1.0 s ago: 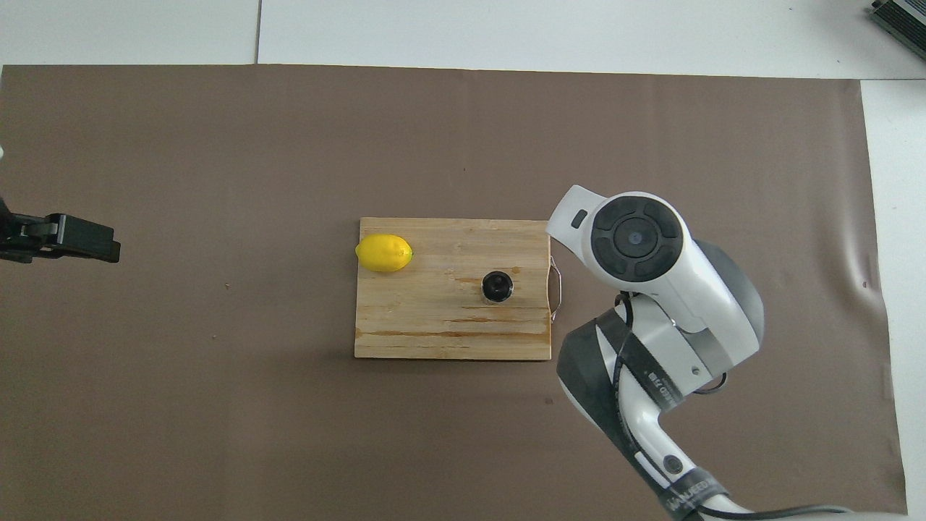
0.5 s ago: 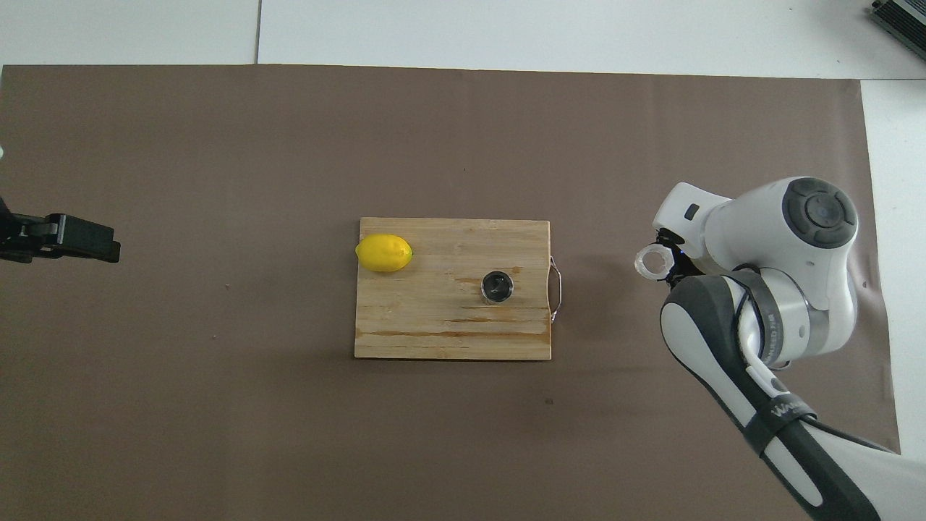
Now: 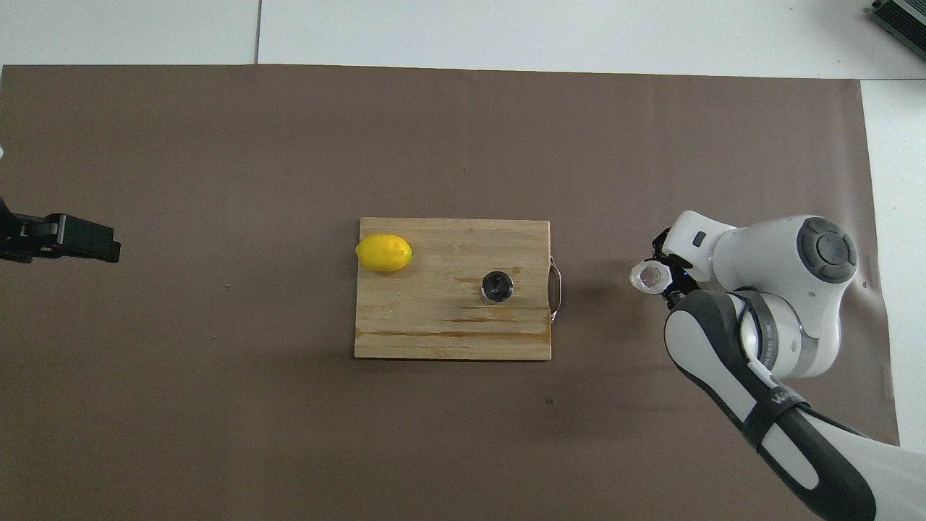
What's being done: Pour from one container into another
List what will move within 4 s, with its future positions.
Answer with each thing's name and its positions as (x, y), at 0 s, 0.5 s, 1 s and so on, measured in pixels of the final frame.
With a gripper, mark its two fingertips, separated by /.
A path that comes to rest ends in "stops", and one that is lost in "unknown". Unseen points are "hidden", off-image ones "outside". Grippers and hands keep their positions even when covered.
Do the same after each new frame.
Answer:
right gripper: (648, 259)/(655, 292) (656, 260)/(665, 299) (672, 247)/(683, 307) (715, 249)/(714, 308) (731, 274)/(737, 289) (719, 242)/(722, 257) (698, 230)/(699, 245) (715, 229)/(716, 245) (748, 240)/(748, 258)

